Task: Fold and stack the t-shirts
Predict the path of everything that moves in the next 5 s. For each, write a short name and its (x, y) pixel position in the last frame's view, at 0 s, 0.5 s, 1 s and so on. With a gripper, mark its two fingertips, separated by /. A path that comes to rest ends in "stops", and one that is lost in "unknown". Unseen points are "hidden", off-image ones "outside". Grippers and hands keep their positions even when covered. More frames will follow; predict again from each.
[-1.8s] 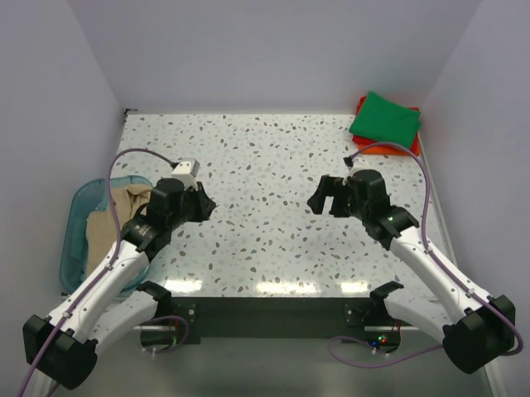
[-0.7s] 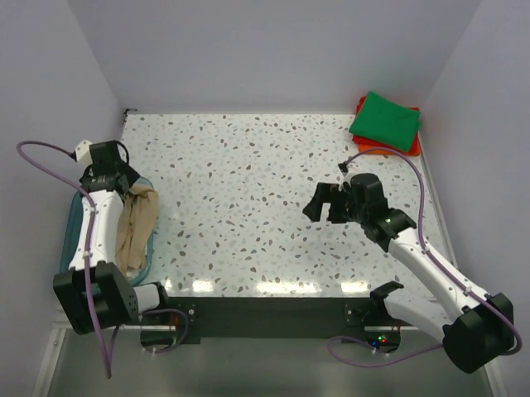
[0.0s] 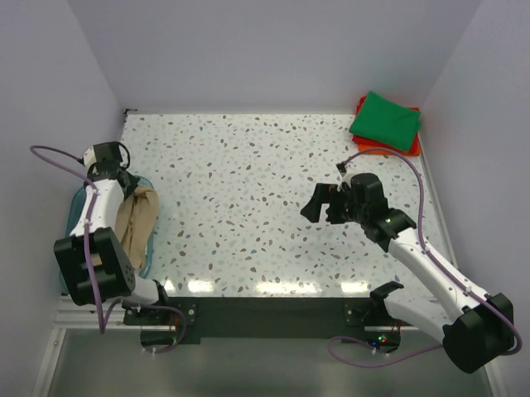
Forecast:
tan t-shirt: (124, 227) (113, 161) (167, 151) (266, 180) (274, 184) (274, 184) (274, 184) (279, 183) (285, 180) (286, 182) (294, 175)
robot's left gripper: (130, 189)/(130, 189) (82, 125)/(82, 125) (123, 60)/(123, 60) (242, 117)/(250, 115) (233, 182)/(244, 180) (257, 211)/(268, 210) (262, 209)/(263, 209) (247, 185)/(251, 184) (250, 207)/(266, 206) (264, 204)/(265, 204) (233, 167)/(233, 167)
robot's right gripper: (302, 211)/(325, 211) (301, 211)/(324, 211) (300, 209)/(323, 209) (301, 205)/(325, 205) (292, 210)/(313, 211) (273, 206)/(293, 205) (288, 202)/(288, 202) (319, 178)/(320, 178) (328, 172)/(328, 172) (330, 164)/(330, 164) (352, 152)/(352, 152)

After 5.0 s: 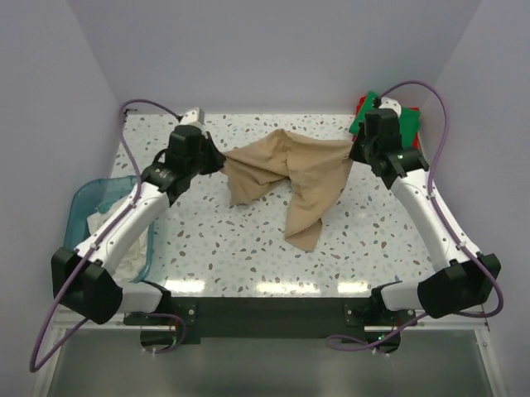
tan t-shirt: (295, 175) (292, 170) (278, 185) (283, 202) (267, 187) (267, 187) (267, 187) (267, 187) (267, 187) (265, 187) (261, 176)
robot's left gripper: (225, 158)/(225, 158) (168, 126)/(168, 126) (107, 113)/(107, 113) (187, 132)/(188, 131) (167, 161)/(186, 148) (168, 221)/(181, 208) (174, 223)/(182, 215) (179, 217)/(179, 217) (178, 211)/(178, 211) (176, 207)/(176, 207) (158, 156)/(158, 156)
robot's right gripper: (356, 149)/(356, 149) (413, 118)/(413, 118) (465, 119)/(465, 119) (367, 118)/(368, 118) (349, 135)/(373, 145) (347, 203)/(369, 214) (347, 209)/(368, 220) (355, 223)/(372, 234) (356, 239)/(368, 248) (357, 240)/(357, 240) (373, 180)/(373, 180)

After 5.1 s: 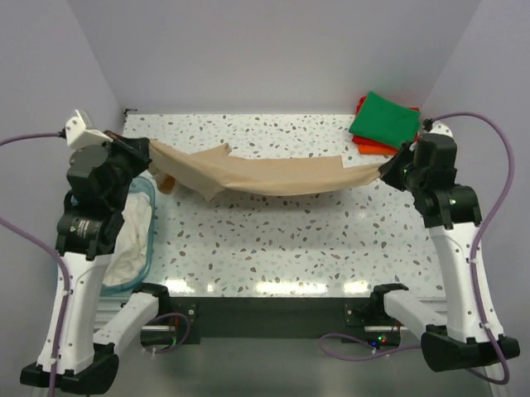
tan t-shirt: (259, 172) (244, 180) (255, 182) (249, 83) (257, 159) (262, 181) (263, 182) (263, 182) (263, 182) (263, 183) (263, 186)
robot's left gripper: (145, 138)/(145, 138) (91, 99)/(91, 99) (166, 62)/(166, 62) (153, 46)/(153, 46) (183, 178)/(183, 178) (182, 215)/(185, 212) (180, 229)/(193, 218) (172, 225)/(188, 211) (163, 207)/(181, 192) (168, 217)/(185, 203) (180, 232)/(195, 219)
robot's right gripper: (383, 167)/(384, 168) (425, 126)/(426, 126) (371, 97)/(371, 97) (373, 80)/(374, 80) (357, 188)/(357, 188) (364, 207)/(364, 207) (357, 197)/(371, 204) (276, 235)/(291, 232) (229, 261)/(244, 254) (236, 259)/(238, 258) (255, 259)/(256, 259)

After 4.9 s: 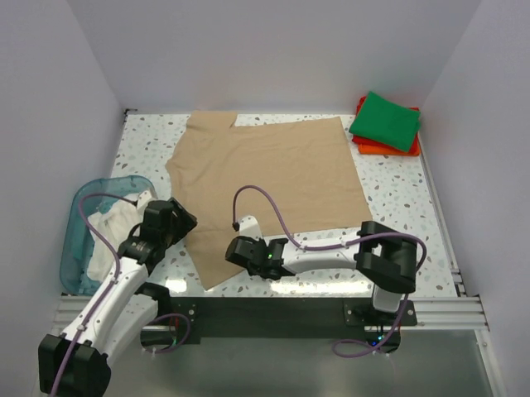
tan t-shirt: (263, 186) (263, 187) (263, 187) (263, 187) (263, 187) (263, 187) (263, 187) (263, 188) (264, 187) (266, 173) (267, 167)
robot's left gripper: (178, 231)/(194, 218) (185, 240)/(198, 229) (188, 251)/(201, 241) (198, 251)/(206, 245) (202, 248)/(202, 248) (202, 245)/(202, 245) (202, 242)/(202, 242) (200, 243)/(200, 243) (198, 239)/(198, 239) (196, 198)/(196, 198) (192, 180)/(192, 180)
robot's right gripper: (253, 260)/(254, 260) (260, 261)/(260, 261) (261, 253)/(262, 253) (259, 253)/(260, 253) (279, 228)/(291, 227) (361, 218)/(371, 225) (365, 221)/(373, 228) (370, 222)/(370, 222) (374, 219)/(374, 220) (369, 192)/(369, 192) (364, 172)/(364, 172)

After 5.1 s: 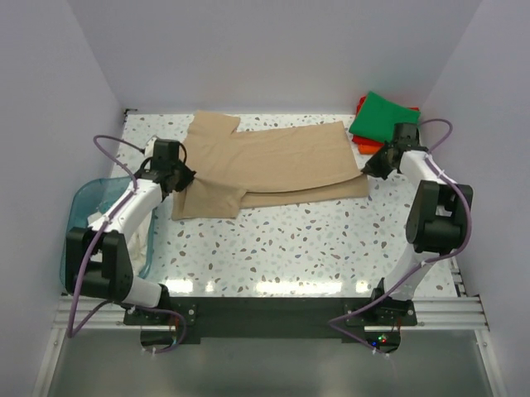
robot's left gripper: (192, 178)/(192, 178) (190, 177)/(190, 177) (191, 177)/(191, 177) (181, 177)/(193, 165) (182, 208)/(194, 195) (181, 214)/(191, 202) (188, 206)/(189, 204) (194, 176)/(194, 176) (205, 154)/(205, 154) (202, 151)/(202, 151) (199, 147)/(199, 147)
robot's right gripper: (364, 171)/(364, 171) (361, 166)/(361, 167) (358, 164)/(358, 164) (355, 161)/(366, 171) (346, 187)/(357, 196) (339, 186)/(350, 194) (340, 186)/(348, 192) stops

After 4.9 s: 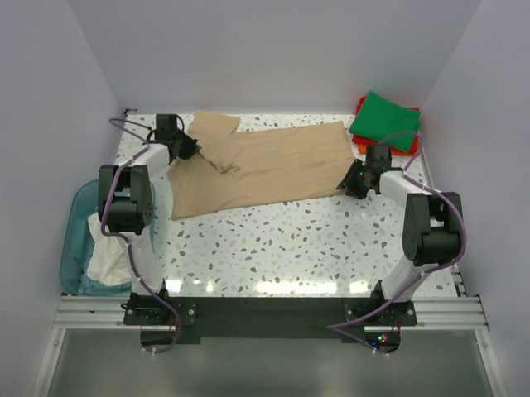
tan t-shirt: (264, 165) (264, 165) (264, 165) (264, 165) (264, 165) (264, 165) (264, 165) (264, 165) (266, 168) (269, 175) (276, 194)
robot's left gripper: (199, 147)/(199, 147) (194, 161)/(202, 151) (211, 176)/(223, 165) (216, 163)/(228, 152) (218, 149)/(231, 136) (182, 182)/(195, 168) (175, 227)/(186, 214) (178, 221)/(189, 208) (181, 214)/(181, 214) (173, 208)/(173, 208) (172, 232)/(172, 231)
robot's right gripper: (338, 188)/(345, 193) (338, 187)/(345, 193) (338, 187)/(345, 192) (338, 186)/(345, 191) (338, 186)/(345, 191) (343, 184)/(350, 189) (351, 180)/(358, 187) (355, 185)/(362, 192) (358, 188)/(358, 188) (372, 197)/(372, 197) (383, 226)/(384, 228)

